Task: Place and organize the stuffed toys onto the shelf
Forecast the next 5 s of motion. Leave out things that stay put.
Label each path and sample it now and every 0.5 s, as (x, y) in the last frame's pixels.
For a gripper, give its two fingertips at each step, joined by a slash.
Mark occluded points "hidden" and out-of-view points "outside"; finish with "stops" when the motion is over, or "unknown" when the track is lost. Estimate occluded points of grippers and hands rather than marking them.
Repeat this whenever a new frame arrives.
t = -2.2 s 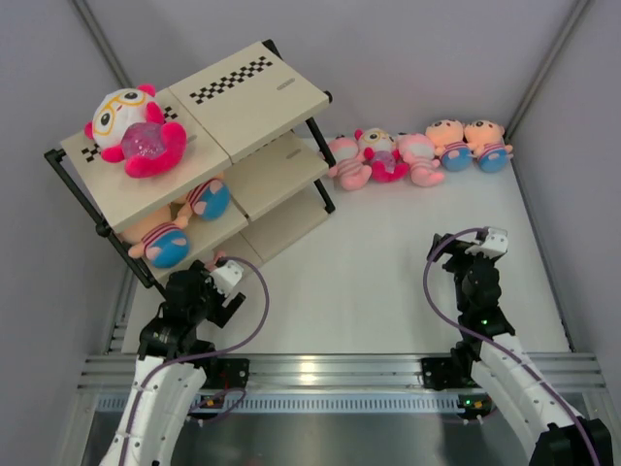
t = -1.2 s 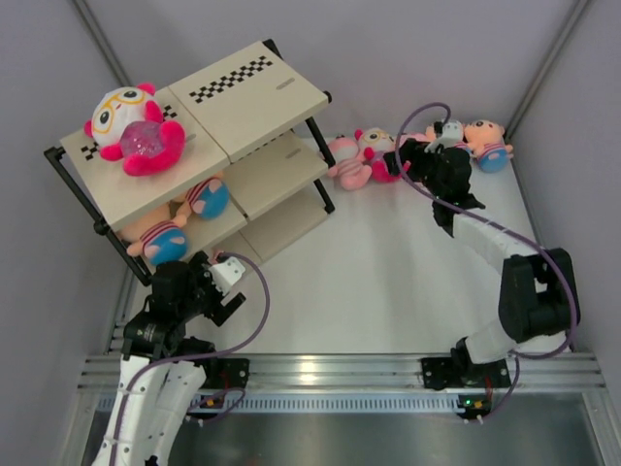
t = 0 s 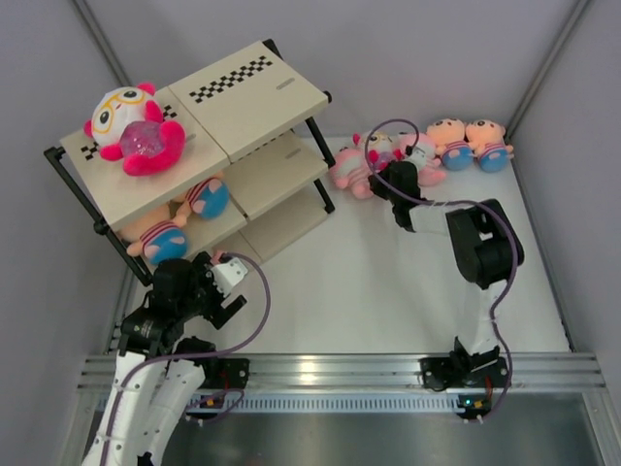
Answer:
pink striped plush: (352, 172) (360, 170) (322, 217) (277, 237) (258, 227) stops
pink striped plush: (420, 159) (421, 159) (422, 159) (422, 159) (422, 159) (422, 159) (422, 159) (430, 157) (441, 153) (442, 150) (378, 171)
robot's left gripper: (211, 276)/(235, 304) (185, 267)/(215, 300) (152, 298)/(196, 321) (148, 296)/(192, 313) (155, 288)/(198, 306) (191, 257)/(223, 280) (214, 238)/(238, 261) (221, 221)/(244, 245) (220, 230)/(244, 254) (209, 248)/(235, 272) (188, 261)/(220, 285)
robot's right gripper: (372, 178)/(372, 178) (393, 164)/(393, 164) (343, 228)/(344, 228) (294, 230)/(294, 229) (275, 223)/(276, 223) (279, 226)/(299, 227) (417, 156)/(440, 167) (425, 150)/(444, 162) (432, 172)/(433, 172) (465, 145)/(465, 145) (393, 181)/(393, 181)

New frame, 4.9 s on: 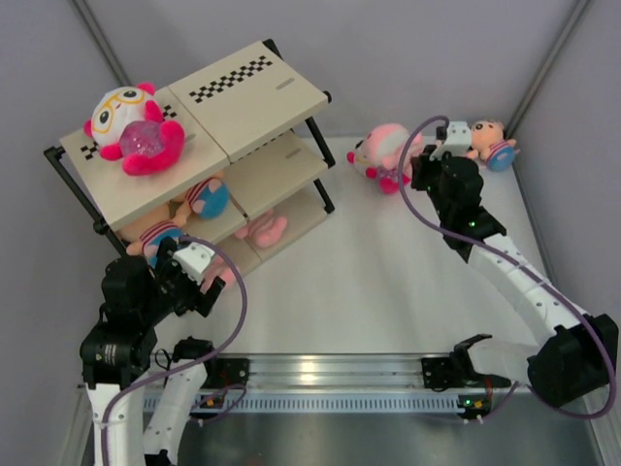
pink striped plush: (395, 151) (343, 206) (322, 205) (299, 203) stops
magenta panda plush with glasses: (380, 167) (380, 167) (380, 167) (380, 167) (380, 167) (380, 167) (381, 167) (386, 155) (401, 81) (361, 15) (236, 61)
robot's left gripper: (193, 257)/(224, 282) (186, 269)/(219, 292) (185, 269)/(218, 292) (186, 270)/(220, 293) (188, 273)/(221, 296) (186, 282)/(218, 308) (185, 289)/(217, 316) (191, 277)/(222, 307) (151, 260)/(199, 286) (146, 265)/(196, 289) (147, 270)/(196, 294)
robot's right gripper: (415, 157)/(415, 157) (368, 211)/(368, 211) (343, 209)/(343, 209) (312, 202)/(313, 202) (299, 209)/(320, 209) (385, 160)/(409, 166) (397, 159)/(417, 172) (401, 174)/(402, 175) (436, 81)/(437, 81) outside (261, 76)/(262, 76)

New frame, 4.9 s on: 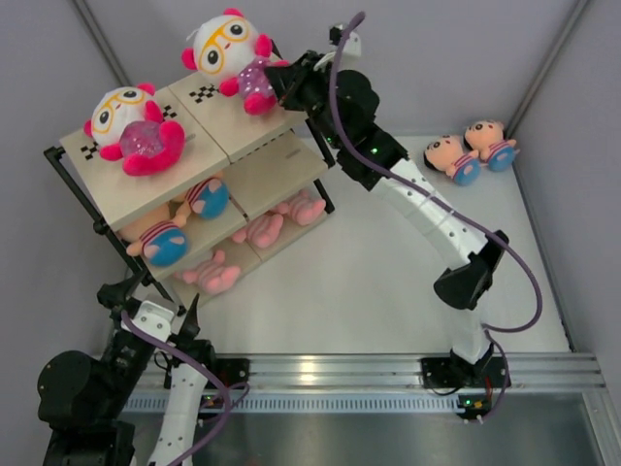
magenta panda plush with glasses: (236, 60) (236, 67) (236, 73) stops
boy doll in blue shorts: (451, 160) (451, 160) (451, 160) (451, 160) (451, 160) (449, 159) (448, 168) (402, 135) (328, 143) (272, 152) (247, 151)
robot's left gripper: (147, 270)/(196, 293) (151, 271)/(199, 295) (167, 258)/(205, 278) (178, 232)/(212, 255) (180, 228)/(214, 251) (198, 230)/(230, 253) (151, 228)/(203, 245) (91, 237)/(155, 240) (91, 235)/(151, 236) (99, 236)/(157, 238) (105, 235)/(162, 239)
robot's right gripper: (268, 69)/(269, 69) (254, 71)/(276, 76) (413, 48)/(440, 56) (447, 142)/(469, 153) (461, 131)/(485, 142) (452, 157)/(470, 169) (460, 168)/(460, 168) (423, 134)/(423, 134) (351, 143)/(351, 143) (293, 150)/(293, 150) (263, 154)/(267, 156)

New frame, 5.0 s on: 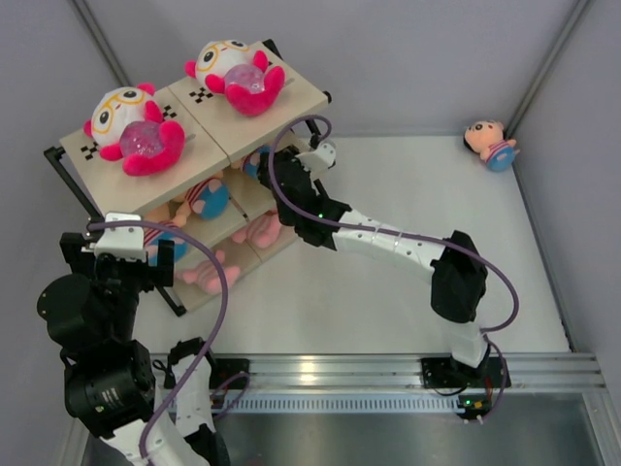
boy doll in blue shorts: (491, 145) (491, 145) (491, 145) (491, 145) (490, 143) (483, 157) (411, 119) (348, 124) (317, 132) (309, 132) (302, 132)
robot's left gripper: (105, 235)/(162, 239) (141, 231)/(193, 245) (182, 245)/(223, 264) (206, 249)/(236, 270) (212, 248)/(239, 270) (198, 247)/(230, 267) (157, 238)/(206, 257) (98, 230)/(165, 238) (104, 224)/(166, 231) (114, 222)/(173, 231) (123, 222)/(180, 233)
robot's right gripper: (263, 154)/(267, 156) (269, 163)/(284, 167) (448, 118)/(473, 131) (499, 137)/(515, 156) (499, 146)/(508, 158) (496, 160)/(497, 160) (428, 114)/(429, 114) (365, 133)/(366, 133) (335, 133)/(335, 133) (326, 136)/(326, 136) (318, 134)/(318, 134)

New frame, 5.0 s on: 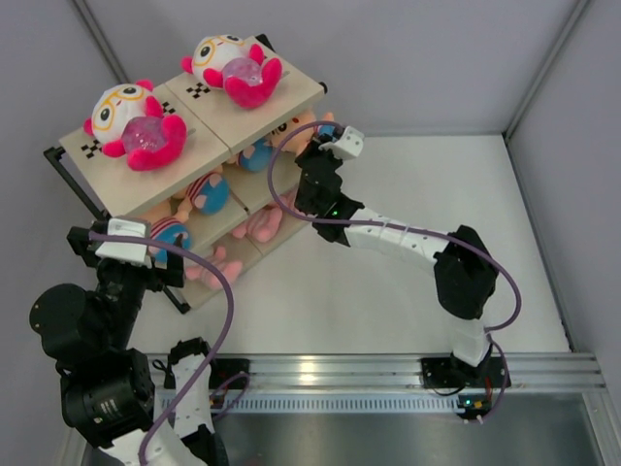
boy doll in blue shorts: (244, 146) (237, 146) (236, 146) (235, 145) (234, 144) (234, 144) (234, 144) (234, 144) (234, 144) (236, 150) (241, 158)
boy doll in blue shorts: (302, 132) (294, 139) (295, 131) (287, 127) (284, 131) (285, 125) (285, 127) stops
robot's right gripper: (317, 134)/(318, 135) (306, 140)/(306, 140) (310, 124)/(310, 124) (297, 133)/(297, 133) (292, 141)/(308, 149) (285, 130)/(308, 138) (244, 146)/(265, 142) (234, 147)/(258, 143) (238, 145)/(246, 144) (250, 151)/(251, 151) (252, 161)/(253, 161)

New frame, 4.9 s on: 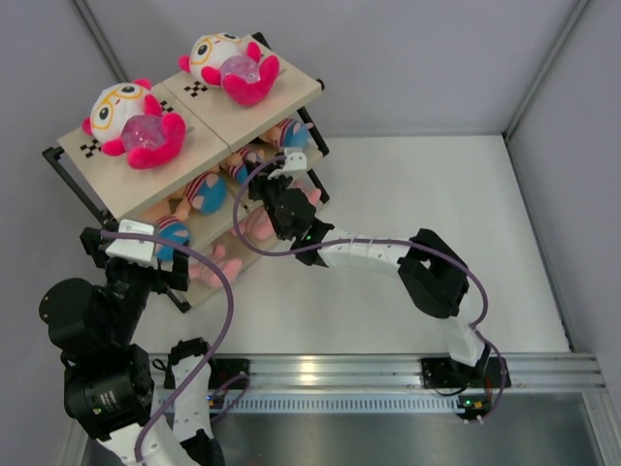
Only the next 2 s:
robot's left gripper: (134, 227)/(187, 240) (134, 228)/(187, 240) (135, 231)/(188, 243) (162, 263)/(204, 277) (159, 296)/(200, 303)
robot's right gripper: (250, 162)/(250, 161) (252, 162)/(272, 160) (276, 139)/(303, 136) (377, 179)/(413, 180) (414, 220)/(452, 219)

